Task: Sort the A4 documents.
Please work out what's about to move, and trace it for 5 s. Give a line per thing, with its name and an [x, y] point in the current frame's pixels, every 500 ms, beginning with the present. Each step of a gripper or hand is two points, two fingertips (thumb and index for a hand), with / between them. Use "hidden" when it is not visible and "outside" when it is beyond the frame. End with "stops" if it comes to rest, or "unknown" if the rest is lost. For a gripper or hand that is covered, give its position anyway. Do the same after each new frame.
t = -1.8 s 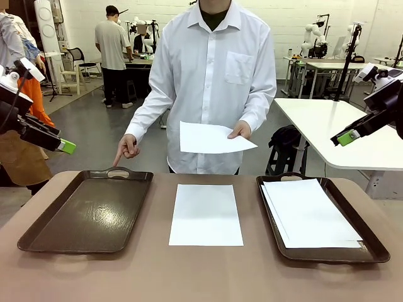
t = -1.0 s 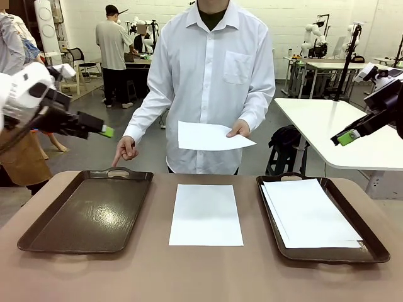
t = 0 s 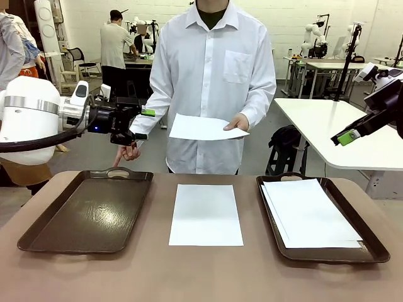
white A4 paper sheet: [205, 128] [203, 130] [204, 131] [204, 131] [203, 131] [203, 131] [201, 130] [203, 133] [203, 137] [202, 140] [197, 143]
left gripper: [155, 113]/[147, 137] [170, 122]/[166, 147] [181, 114]/[177, 139] [187, 112]/[183, 134] [188, 116]/[186, 132] [190, 119]/[188, 131] [189, 123]/[188, 125] [188, 123]/[188, 125] [188, 124]/[187, 126] [188, 124]/[187, 127] [184, 125]/[183, 128]
hand on the left: [130, 155]/[114, 167] [132, 155]/[117, 167] [133, 155]/[119, 167] [134, 155]/[120, 168] [134, 156]/[120, 168] [134, 157]/[120, 169] [134, 157]/[120, 171] stops
hand on the right: [224, 129]/[233, 132] [223, 130]/[232, 133] [223, 130]/[232, 133] [223, 130]/[232, 133] [223, 130]/[232, 133] [222, 130]/[231, 133] [222, 129]/[231, 133] [225, 129]/[233, 134] [229, 131]/[234, 138] [230, 134]/[232, 140] [232, 141]/[231, 146]

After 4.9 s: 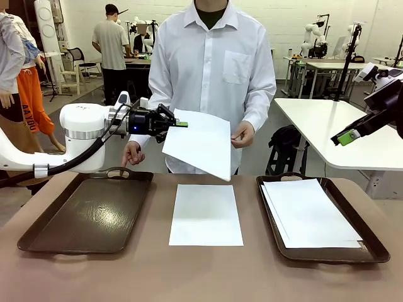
white A4 paper sheet: [201, 142] [180, 148] [159, 158] [139, 180] [120, 203] [108, 209] [99, 212] [98, 212] [102, 213] [107, 208] [104, 207]
left gripper: [188, 125]/[187, 127] [169, 129]/[168, 131] [151, 136]/[149, 139] [133, 158]/[131, 160] [114, 179]/[113, 181] [99, 191]/[97, 193] [88, 195]/[86, 197] [88, 193]/[86, 195] [93, 197]/[91, 199] [98, 196]/[96, 198] [95, 198]/[93, 200]
hand on the left: [135, 159]/[122, 173] [134, 159]/[121, 172] [133, 158]/[120, 170] [133, 156]/[119, 168] [132, 154]/[117, 166] [132, 154]/[117, 168] [132, 155]/[117, 169] [131, 155]/[117, 169] [132, 155]/[117, 169] [135, 152]/[120, 165] [136, 152]/[120, 166]
hand on the right: [232, 137]/[230, 142] [233, 157]/[235, 161] [234, 174]/[239, 177] [236, 173]/[241, 177] stops

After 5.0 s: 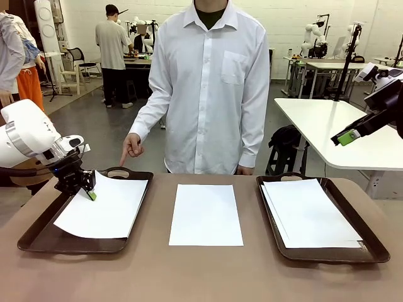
left gripper: [95, 198]/[93, 200] [96, 192]/[81, 198] [96, 187]/[73, 196] [96, 185]/[70, 195] [96, 186]/[70, 196] [96, 186]/[70, 196] [97, 184]/[70, 193] [99, 177]/[72, 180] [83, 163]/[66, 163] [82, 151]/[73, 151] [88, 149]/[81, 148]
hand on the left: [136, 152]/[120, 166] [136, 152]/[121, 166] [135, 152]/[121, 166] [135, 152]/[121, 166] [136, 152]/[121, 166] [136, 152]/[121, 166] [155, 159]/[146, 165] [164, 163]/[160, 165] [166, 166]/[161, 168] [166, 166]/[162, 169] [168, 163]/[163, 165]

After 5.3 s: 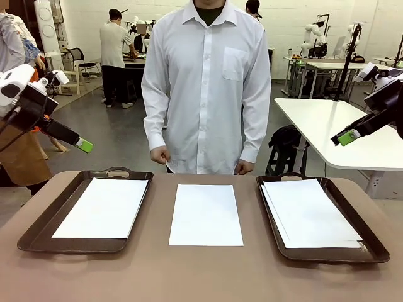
white A4 paper sheet: [206, 215] [206, 215] [205, 214] [207, 187] [211, 157] [213, 148] [205, 149] [196, 151] [190, 153] [189, 151] [194, 150]
right gripper: [339, 142]/[332, 142] [339, 142]/[332, 142] [339, 142]/[332, 142] [339, 142]/[332, 142] [339, 142]/[332, 142] [339, 142]/[332, 142] [339, 142]/[332, 142] [339, 142]/[332, 142] [339, 142]/[332, 142] [330, 145]/[325, 146] [284, 160]/[287, 167]
hand on the left: [169, 160]/[164, 163] [165, 149]/[162, 154] [180, 177]/[171, 181] [188, 168]/[178, 171] [191, 146]/[183, 149] [193, 137]/[184, 141] [188, 136]/[179, 139] [182, 136]/[173, 138] [178, 136]/[168, 137] [175, 136]/[166, 138] [178, 135]/[168, 137]
hand on the right: [236, 172]/[241, 174] [240, 153]/[243, 157] [230, 174]/[237, 181] [227, 165]/[235, 171] [228, 145]/[237, 149] [230, 138]/[239, 141] [270, 151]/[286, 161] [294, 161]/[314, 174] [291, 159]/[309, 172] [284, 158]/[301, 172] [285, 159]/[300, 172]

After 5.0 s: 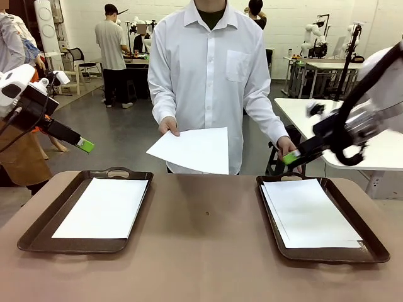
white A4 paper sheet: [194, 150] [194, 152] [193, 155] [193, 155] [193, 155] [192, 153] [192, 153] [192, 153] [191, 153] [192, 151] [190, 157]
right gripper: [284, 160]/[287, 167] [249, 165]/[254, 179] [237, 148]/[239, 168] [229, 139]/[227, 163] [223, 139]/[221, 165] [217, 143]/[216, 168] [214, 142]/[213, 167] [209, 145]/[209, 166] [206, 150]/[206, 161] [204, 154]/[204, 158] [204, 154]/[204, 157]

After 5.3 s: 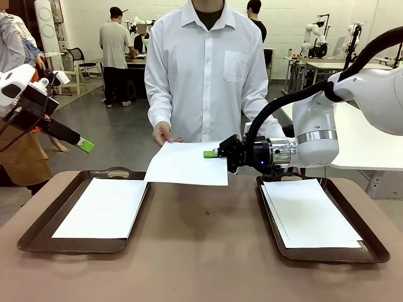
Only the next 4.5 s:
white A4 paper sheet: [188, 162] [191, 167] [191, 167] [208, 165] [225, 164] [242, 162] [267, 182] [292, 202] [305, 210] [310, 209]
right gripper: [203, 154]/[204, 157] [204, 154]/[204, 157] [204, 154]/[204, 157] [220, 151]/[220, 154] [235, 148]/[235, 151] [251, 145]/[251, 148] [275, 167]/[276, 170] [299, 189]/[300, 191] [313, 199]/[314, 201] [319, 201]/[321, 203]
hand on the left: [171, 140]/[164, 147] [168, 157]/[171, 161] [159, 169]/[156, 172] [161, 170]/[157, 173] [163, 171]/[158, 174] stops

